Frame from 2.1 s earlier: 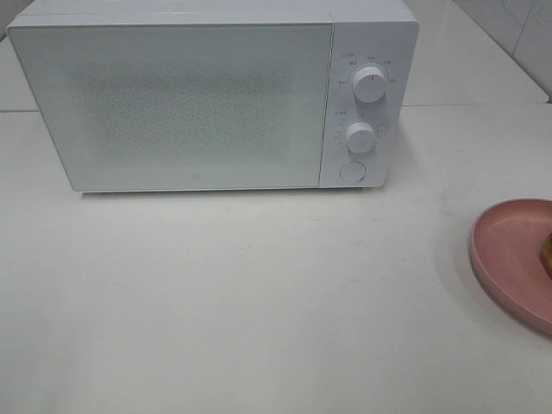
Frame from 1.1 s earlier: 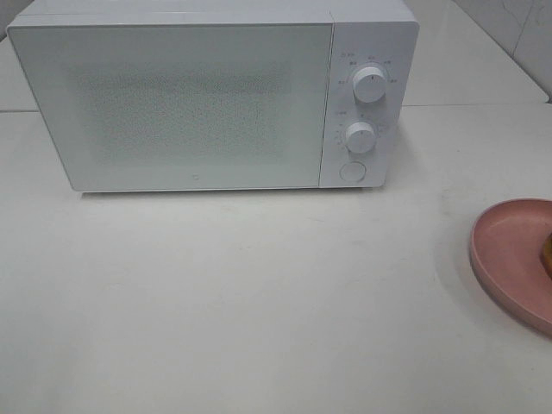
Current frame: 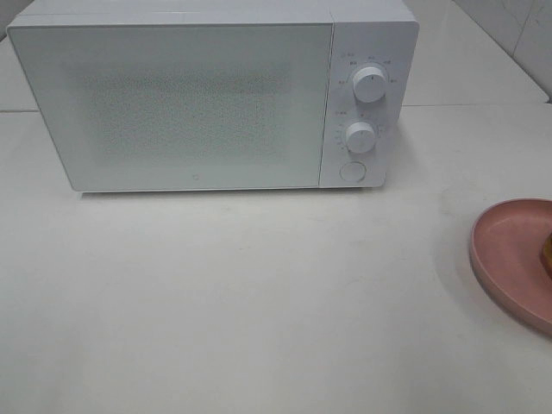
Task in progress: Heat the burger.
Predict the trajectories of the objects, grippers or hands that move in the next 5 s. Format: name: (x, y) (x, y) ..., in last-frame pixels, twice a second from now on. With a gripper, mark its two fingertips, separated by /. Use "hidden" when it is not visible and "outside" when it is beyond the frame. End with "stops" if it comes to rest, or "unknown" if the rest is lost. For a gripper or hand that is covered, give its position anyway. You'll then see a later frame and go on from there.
black gripper: outside outside outside (455, 112)/(463, 112) (384, 135)/(393, 135) (351, 156)/(359, 156) (353, 159)/(362, 159) (365, 165)/(372, 167) (380, 169)/(384, 174) (388, 170)/(389, 177) (376, 172)/(377, 179)

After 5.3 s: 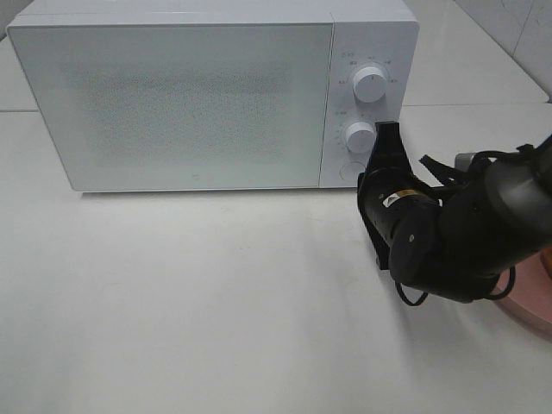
white microwave door: (183, 108) (183, 108) (183, 108) (183, 108) (179, 115) (160, 149) (140, 169) (128, 181) stops
black gripper: (369, 173)/(370, 179) (355, 173)/(356, 179) (355, 171)/(356, 176) (354, 170)/(355, 175) (351, 168)/(352, 173) (350, 167)/(351, 173) (350, 167)/(351, 173) (353, 168)/(354, 174) (357, 179)/(359, 184) (358, 200)/(362, 205) (373, 224)/(378, 227)

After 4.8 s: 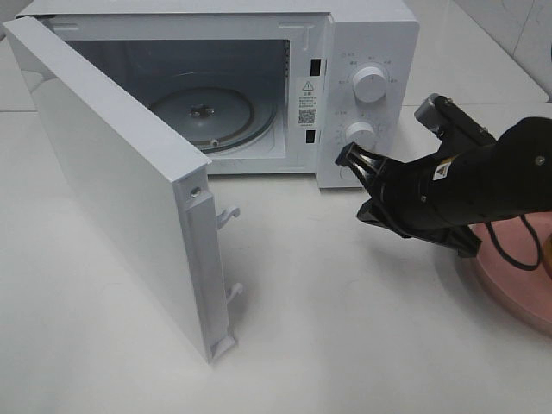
black gripper: (359, 213)/(363, 217) (394, 241)/(401, 242) (433, 248)/(439, 250) (474, 245)/(509, 237) (467, 255)/(547, 233) (450, 267)/(532, 250) (438, 277)/(513, 264) (447, 282)/(498, 273) (459, 283)/(487, 277) (469, 283)/(488, 276) (483, 288)/(500, 278)

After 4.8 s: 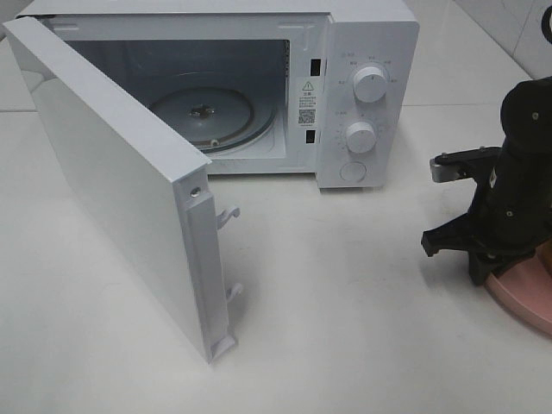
pink plate: (549, 267) (550, 262) (547, 246) (547, 235) hidden (550, 237) (542, 232) (531, 225) (516, 220) (487, 217) (470, 206)
burger: (550, 250) (550, 245) (550, 230) (550, 220) hidden hidden hidden hidden (533, 184) (501, 178) (479, 165)
black gripper: (477, 285)/(495, 277) (488, 287)/(504, 276) (482, 273)/(498, 261) (492, 275)/(506, 261) (520, 288)/(531, 274) (541, 300)/(547, 283) (545, 294)/(549, 274) (545, 284)/(548, 261) (542, 271)/(545, 243) (529, 247)/(535, 212) (516, 230)/(522, 197)

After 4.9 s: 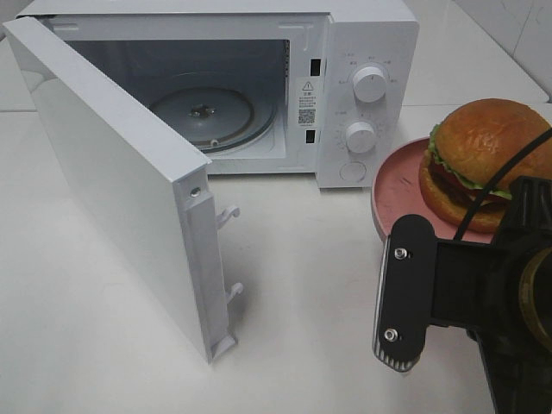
pink plate: (476, 205) (445, 211) (420, 217) (395, 222) (370, 229) (353, 235) (346, 227) (328, 208) (306, 190) (278, 177) (246, 167)
burger: (488, 166) (442, 165) (408, 168) (375, 172) (344, 180) (325, 188) (318, 183) (303, 164) (282, 145) (254, 135) (223, 130)
black gripper: (522, 233)/(529, 198) (492, 220)/(496, 190) (466, 215)/(466, 186) (440, 210)/(436, 183) (421, 208)/(412, 183) (418, 210)/(406, 186) (417, 203)/(404, 179) (400, 185)/(386, 160) (377, 170)/(363, 145) (346, 161)/(334, 136) (313, 154)/(301, 129)

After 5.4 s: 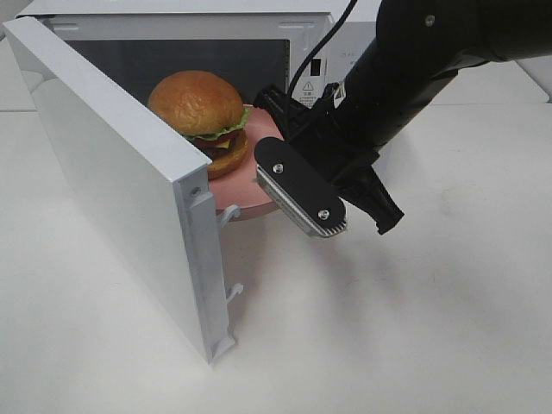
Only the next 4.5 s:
pink plate: (221, 160) (200, 144) (191, 133) (185, 124) (179, 117) (179, 108) (184, 115) stops
burger: (198, 126) (182, 112) (175, 104) (172, 94) (167, 85) (166, 78) (172, 85) stops
black gripper: (286, 148)/(276, 125) (263, 133)/(253, 111) (250, 124)/(241, 104) (241, 118)/(233, 99) (232, 114)/(225, 96) (226, 105)/(219, 89) (226, 114)/(220, 97) (224, 112)/(218, 95) (224, 114)/(217, 93) (228, 122)/(219, 93)

